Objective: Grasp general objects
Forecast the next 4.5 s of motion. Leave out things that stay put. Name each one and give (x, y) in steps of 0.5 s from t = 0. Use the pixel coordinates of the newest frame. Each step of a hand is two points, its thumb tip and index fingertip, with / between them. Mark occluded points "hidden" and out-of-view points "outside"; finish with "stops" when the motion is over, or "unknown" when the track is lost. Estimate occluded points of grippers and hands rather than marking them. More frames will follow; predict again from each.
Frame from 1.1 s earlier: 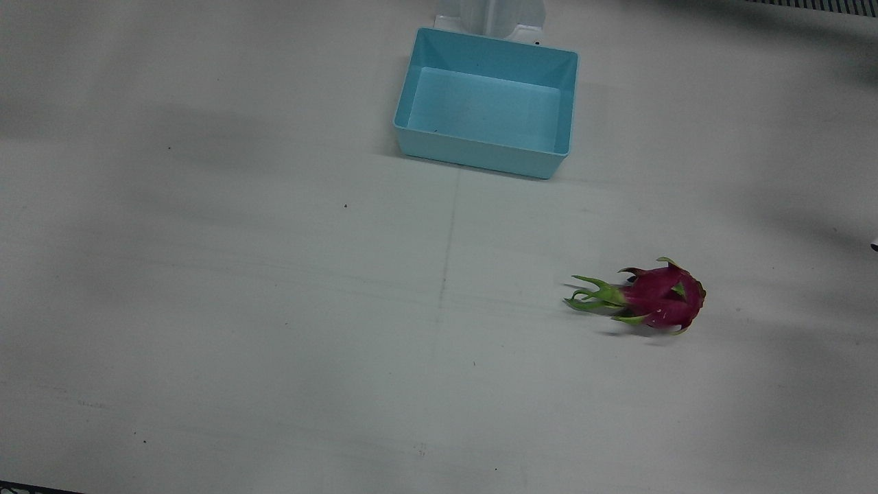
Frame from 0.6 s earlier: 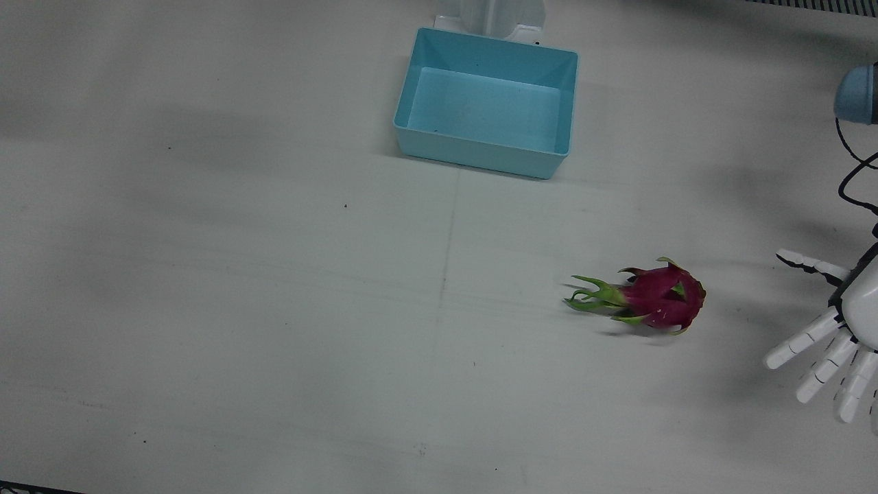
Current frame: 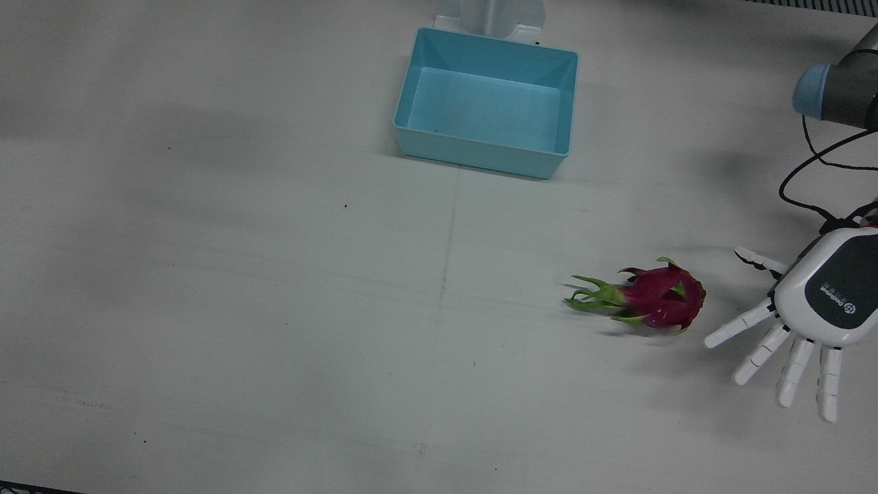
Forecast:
pink dragon fruit: (650, 296) (650, 296) (649, 295) (646, 290) (624, 256) (595, 209) (565, 162) (550, 114) (534, 67) (518, 60)
white robot hand: (737, 251)/(708, 343) (697, 252)/(661, 338) (671, 252)/(633, 333) (670, 250)/(643, 328) (655, 222)/(622, 296) (633, 183)/(587, 251) (612, 143)/(551, 206) (597, 101)/(533, 158) (582, 60)/(515, 109) (571, 23)/(490, 91)

